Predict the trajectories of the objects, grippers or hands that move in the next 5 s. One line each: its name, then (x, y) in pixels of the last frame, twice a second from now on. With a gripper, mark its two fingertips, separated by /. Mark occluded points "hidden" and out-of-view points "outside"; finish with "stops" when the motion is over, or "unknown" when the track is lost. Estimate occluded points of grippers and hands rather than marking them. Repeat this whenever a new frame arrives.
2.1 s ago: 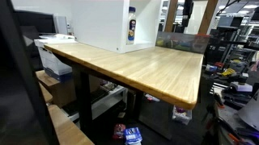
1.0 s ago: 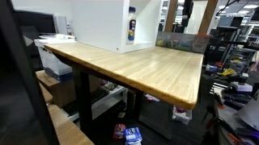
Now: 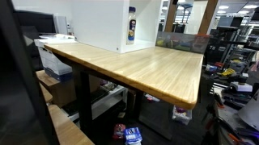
gripper: (175, 6)/(171, 2) outside outside outside outside outside outside outside outside outside outside

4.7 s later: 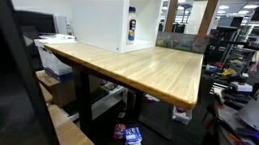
gripper: outside outside outside outside outside outside outside outside outside (155, 10)/(149, 9) (153, 16)/(147, 16)

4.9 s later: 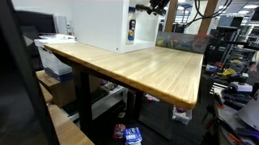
dark sauce bottle: (151, 10) (152, 16) (153, 21) (160, 29) (167, 37) (173, 44) (173, 49) (175, 53) stops
gripper: (154, 15)/(148, 14) (153, 19)/(147, 18) (155, 23)/(149, 23) (163, 33)/(158, 34) (173, 39)/(170, 42) (177, 45)/(175, 49) (178, 50)/(176, 54) (181, 51)/(180, 57) (184, 49)/(184, 54) (180, 45)/(180, 50) (173, 44)/(172, 48)

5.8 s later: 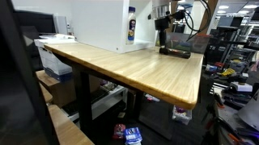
dark sauce bottle: (175, 53) (175, 53) (175, 52) (172, 51) (164, 47) (155, 41) (151, 37) (146, 33) (145, 32) (147, 33) (150, 36)
gripper: (165, 48)/(164, 52) (162, 49)/(160, 53) (160, 51)/(159, 53) (158, 50)/(158, 52) (151, 41)/(150, 42) (146, 31)/(145, 32) (144, 26)/(142, 27) (142, 21)/(141, 21) (143, 19)/(141, 20) (146, 20)/(144, 20) (149, 22)/(147, 22)

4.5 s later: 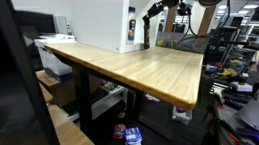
dark sauce bottle: (146, 33) (149, 36) (151, 37) stops
gripper: (145, 20)/(143, 20) (149, 22)/(147, 22) (151, 23)/(149, 23) (154, 22)/(150, 22) (156, 17)/(151, 16) (158, 12)/(154, 9) (157, 9)/(155, 7) (153, 22)/(152, 22) (148, 33)/(148, 33) (145, 38)/(145, 38) (142, 40)/(142, 40)

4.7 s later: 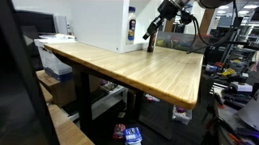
gripper: (144, 39)/(144, 39) (141, 40)/(141, 40) (139, 39)/(139, 39) (137, 41)/(137, 41) (136, 42)/(136, 42) (134, 42)/(134, 42) (133, 41)/(133, 41) stops

